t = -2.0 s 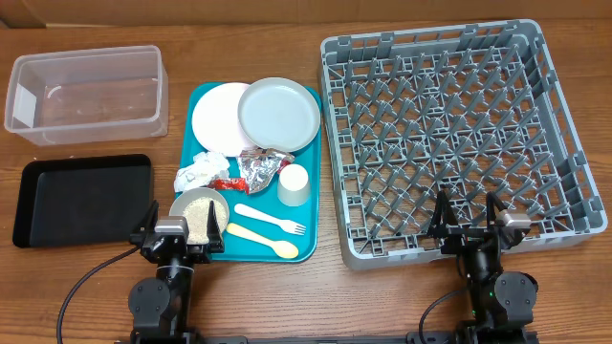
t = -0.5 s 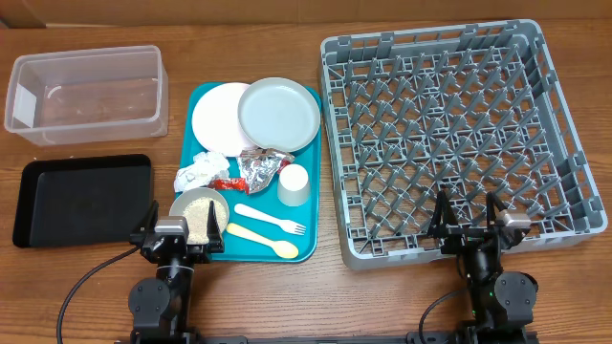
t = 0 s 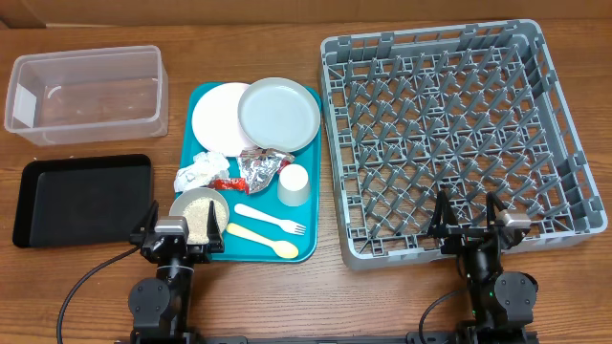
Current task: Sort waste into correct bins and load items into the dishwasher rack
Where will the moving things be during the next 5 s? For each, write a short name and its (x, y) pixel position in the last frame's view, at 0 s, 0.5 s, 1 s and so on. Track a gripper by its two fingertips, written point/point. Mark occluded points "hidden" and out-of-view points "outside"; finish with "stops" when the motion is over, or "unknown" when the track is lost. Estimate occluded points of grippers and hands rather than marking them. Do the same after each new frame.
robot's right gripper: (441, 192)/(489, 193) (441, 192)/(489, 193) (441, 192)/(489, 193) (441, 192)/(489, 193) (441, 192)/(489, 193) (441, 192)/(489, 193) (440, 193)/(487, 193) (428, 199)/(470, 187) (398, 129)/(434, 129) (288, 190)/(333, 174) (276, 177)/(313, 164)

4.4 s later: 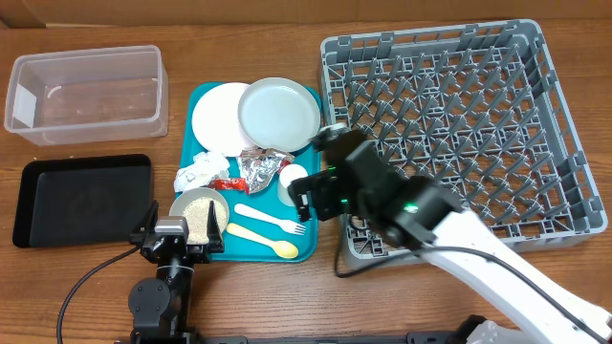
white cup: (294, 184) (294, 185) (294, 186) (294, 187) (294, 190) (295, 193) hidden (390, 124) (432, 128) (475, 131) (489, 139)
robot's right gripper: (291, 191)/(337, 174) (276, 172)/(313, 158) (277, 185)/(313, 170) (279, 190)/(309, 177) (278, 187)/(307, 172) (282, 191)/(305, 179) (280, 152)/(308, 138) (433, 82)/(467, 84) (498, 99)/(528, 110) (494, 109)/(523, 119) (481, 104)/(528, 121)

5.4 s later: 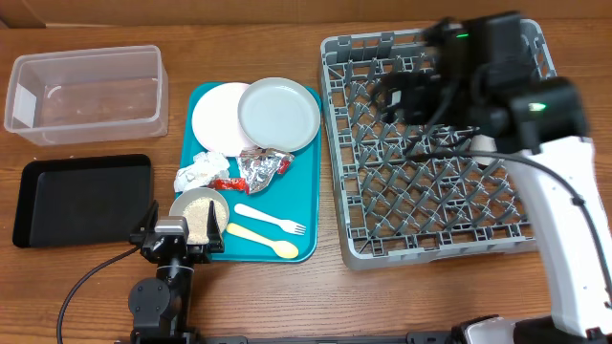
grey plate: (278, 115) (278, 115) (278, 115) (279, 114) (280, 113) (282, 113) (284, 113) (280, 95) (313, 70) (417, 53) (470, 53)
robot's right gripper: (369, 99)/(414, 98) (277, 129)/(299, 120) (247, 154)/(266, 140) (253, 146)/(265, 137) (252, 143)/(262, 136) (260, 145)/(264, 142) (260, 132)/(260, 132) (260, 113)/(260, 113) (275, 100)/(275, 100) (414, 52)/(415, 52) (459, 52)/(459, 52)

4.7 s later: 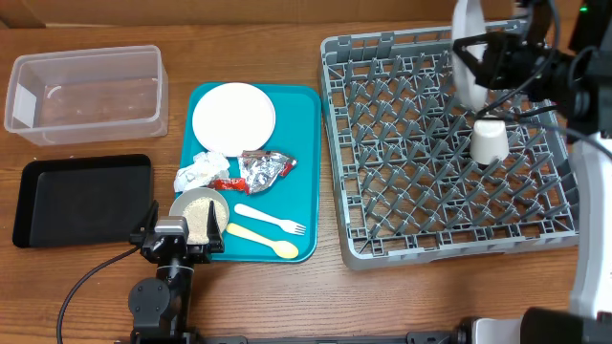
grey plate: (470, 50) (470, 55) (471, 61) (461, 74) stops
robot's right gripper: (457, 47)/(457, 47) (454, 56)/(454, 56) (465, 60)/(465, 59) (455, 69)/(455, 69) (446, 64)/(455, 63) (388, 77)/(392, 75) (267, 119)/(282, 111) (250, 138)/(260, 132) (268, 140)/(279, 134) (262, 132)/(284, 123) (254, 125)/(260, 123)

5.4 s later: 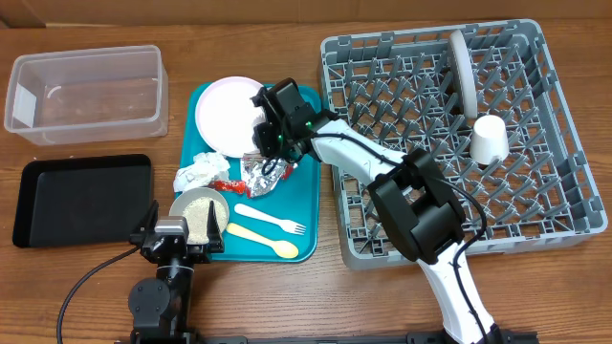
pale pink plate: (236, 117) (263, 112) (266, 128) (261, 139) (260, 141) (263, 140) (266, 138) (271, 118) (261, 62) hidden (411, 40)
silver and red foil wrapper: (260, 176) (262, 177) (261, 187) (260, 193) stops
robot's right gripper: (259, 141)/(264, 139) (275, 142)/(286, 136) (254, 162)/(266, 148) (249, 175)/(259, 160) (243, 174)/(252, 159) (238, 183)/(246, 169) (244, 178)/(249, 169) (249, 151)/(249, 151) (231, 95)/(231, 95) (312, 11)/(313, 11) (394, 32)/(394, 32)

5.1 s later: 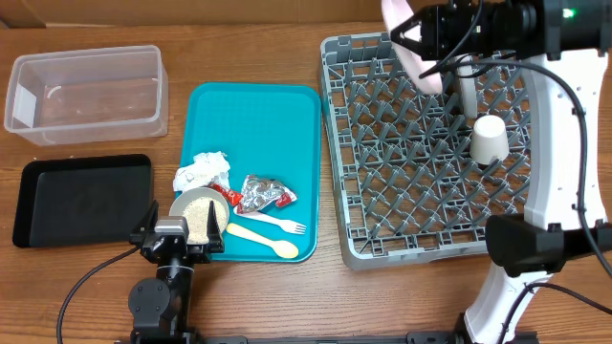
pale pink plate: (411, 40) (423, 67) (428, 65) (428, 70) (429, 72) (429, 72) (439, 73) (438, 73) hidden (438, 73) (438, 73)
robot's right gripper: (395, 39)/(395, 39) (408, 60)/(408, 60) (412, 58)/(413, 58) (412, 63)/(413, 63) (410, 53)/(414, 53) (367, 65)/(367, 65) (409, 64)/(413, 65) (365, 63)/(388, 60) (308, 130)/(334, 121) (311, 133)/(342, 119) (287, 195)/(312, 180)

